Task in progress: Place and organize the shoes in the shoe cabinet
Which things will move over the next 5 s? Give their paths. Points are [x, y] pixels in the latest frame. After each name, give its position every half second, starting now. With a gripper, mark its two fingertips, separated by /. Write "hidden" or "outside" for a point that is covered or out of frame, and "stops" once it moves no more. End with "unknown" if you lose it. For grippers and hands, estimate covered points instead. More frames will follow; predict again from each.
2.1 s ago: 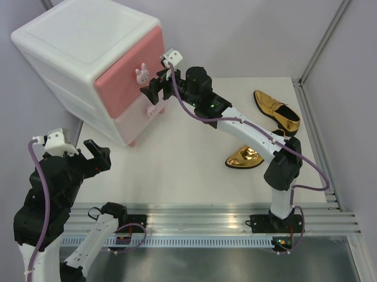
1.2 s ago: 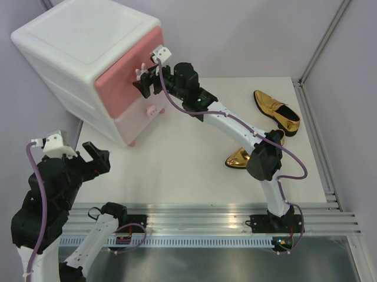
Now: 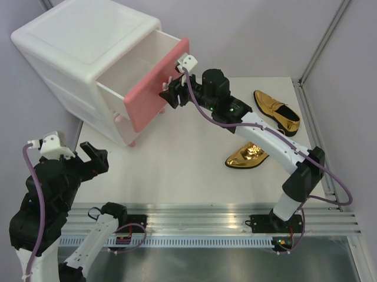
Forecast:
pink-fronted white drawer: [125, 70] [138, 77] [146, 82] [152, 85] [158, 88] [161, 90] stops
robot's left gripper: [80, 159]/[105, 151] [78, 161]/[103, 152] [78, 161]/[103, 152] [78, 160]/[103, 152] [79, 160]/[103, 152] [78, 160]/[103, 152] [79, 160]/[103, 152] [79, 158]/[104, 149] [83, 152]/[107, 144] [91, 154]/[115, 148] [90, 156]/[114, 152]
robot's right gripper: [161, 93]/[171, 83] [174, 101]/[184, 91] [182, 106]/[192, 96] [188, 110]/[197, 99] [195, 113]/[205, 102] [196, 117]/[206, 107] [197, 115]/[214, 99] [221, 105]/[243, 93] [250, 103]/[275, 104] [270, 106]/[289, 111] [271, 108]/[288, 110]

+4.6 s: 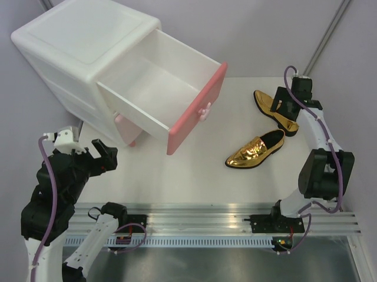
gold loafer: [276, 112] [276, 113] [277, 113] [285, 109] [291, 82] [286, 51] [271, 29] [216, 34] [171, 57] [169, 65] [169, 71]
robot's left gripper: [91, 154]/[115, 149] [90, 157]/[114, 153] [89, 156]/[114, 152] [88, 155]/[113, 152] [89, 153]/[113, 149] [89, 150]/[114, 146] [90, 149]/[115, 145] [89, 147]/[114, 144] [89, 148]/[114, 143] [89, 143]/[114, 138] [89, 143]/[114, 138]
robot's right gripper: [274, 109]/[292, 114] [270, 109]/[285, 110] [272, 121]/[278, 121] [278, 119]/[278, 119] [288, 91]/[288, 91] [274, 60]/[274, 60] [267, 33]/[267, 33] [211, 37]/[211, 37] [164, 73]/[164, 73] [167, 76]/[167, 76] [164, 87]/[164, 87]

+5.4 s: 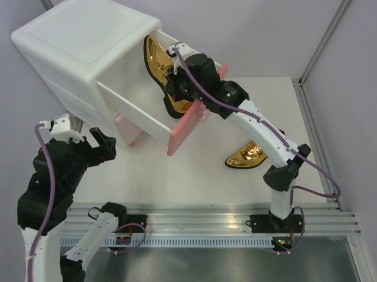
gold loafer: [167, 78] [166, 77] [169, 86] stops
gold loafer: [256, 150] [256, 150] [256, 150] [256, 150] [256, 150] [256, 150] [256, 150] [256, 150] [256, 150] [252, 151] [244, 152]
robot's left gripper: [89, 145]/[114, 139] [89, 145]/[114, 139] [90, 144]/[115, 138] [91, 143]/[115, 137] [88, 140]/[113, 134] [79, 131]/[104, 124] [86, 124]/[111, 117] [78, 127]/[105, 120] [69, 138]/[96, 131] [76, 145]/[103, 140] [77, 146]/[103, 142]
robot's right gripper: [165, 88]/[165, 88] [169, 86]/[169, 86] [171, 86]/[173, 83] [172, 78]/[173, 77] [168, 72]/[181, 55] [232, 45]/[262, 37] [259, 66]/[282, 70] [258, 121]/[278, 124] [254, 142]/[272, 143] [249, 141]/[259, 142] [248, 143]/[250, 143]

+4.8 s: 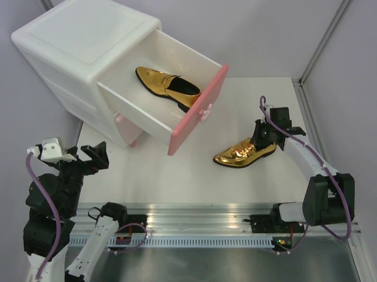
gold loafer: [245, 152] [243, 153] [242, 153] [247, 153] [248, 154] [248, 155] [252, 148] [261, 127] [273, 87] [259, 43] [214, 30]
robot's left gripper: [77, 146]/[103, 142] [78, 147]/[104, 142] [79, 147]/[105, 143] [80, 147]/[105, 143] [81, 147]/[106, 142] [82, 146]/[107, 141] [82, 146]/[107, 141] [85, 143]/[110, 138] stops
robot's right gripper: [250, 142]/[251, 142] [244, 147]/[248, 148] [246, 145]/[246, 145] [247, 138]/[257, 143] [250, 152]/[262, 154] [240, 164]/[250, 164] [245, 165]/[246, 165] [252, 136]/[252, 136] [268, 93]/[268, 93] [253, 50]/[253, 50] [206, 34]/[206, 34]

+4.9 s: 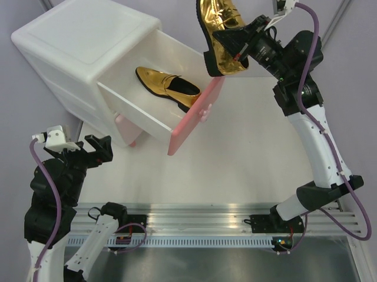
gold loafer: [221, 26] [166, 55] [164, 71] [162, 87] [157, 90] [152, 96] [151, 99] [152, 101] [150, 107] stops
robot's left gripper: [83, 141]/[108, 136] [84, 141]/[109, 135] [86, 140]/[111, 135] [87, 139]/[112, 134] [86, 137]/[112, 133] [86, 135]/[112, 131] [86, 134]/[112, 130] [83, 133]/[109, 128] [78, 129]/[105, 123] [77, 126]/[105, 121] [77, 121]/[105, 116]
robot's right gripper: [215, 32]/[215, 32] [163, 63]/[163, 63] [159, 88]/[159, 88] [161, 94]/[161, 94] [157, 100]/[157, 100] [155, 109]/[155, 109] [152, 108]/[152, 108] [151, 109]/[151, 109] [148, 107]/[149, 105] [143, 103]/[150, 92] [151, 68]/[167, 49]

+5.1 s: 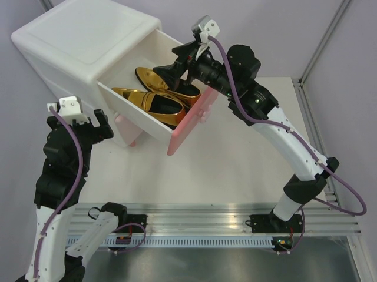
pink-fronted white drawer: [162, 91] [162, 91] [162, 91] [162, 91] [162, 91] [162, 91] [162, 91] [158, 87] [147, 80] [127, 70] [115, 65]
gold loafer: [169, 88] [169, 88] [169, 88] [169, 88] [169, 88] [169, 88] [169, 88] [165, 83] [155, 77] [138, 69] [125, 64]
gold loafer: [151, 107] [151, 107] [151, 107] [151, 107] [151, 107] [151, 107] [151, 107] [147, 102] [137, 96] [119, 86] [107, 80]
robot's left gripper: [77, 121]/[105, 116] [70, 129]/[98, 122] [76, 135]/[103, 129] [82, 133]/[108, 128] [86, 135]/[112, 130] [85, 137]/[111, 132] [85, 138]/[111, 133] [85, 137]/[111, 132] [85, 138]/[111, 133] [84, 139]/[110, 134] [83, 146]/[109, 141]
robot's right gripper: [155, 67]/[172, 49] [184, 89]/[202, 76] [212, 98]/[233, 87] [213, 121]/[232, 110] [209, 129]/[225, 116] [200, 125]/[213, 110] [198, 121]/[206, 111] [196, 116]/[204, 105] [183, 104]/[190, 94] [162, 94]/[170, 84] [144, 91]/[153, 79]

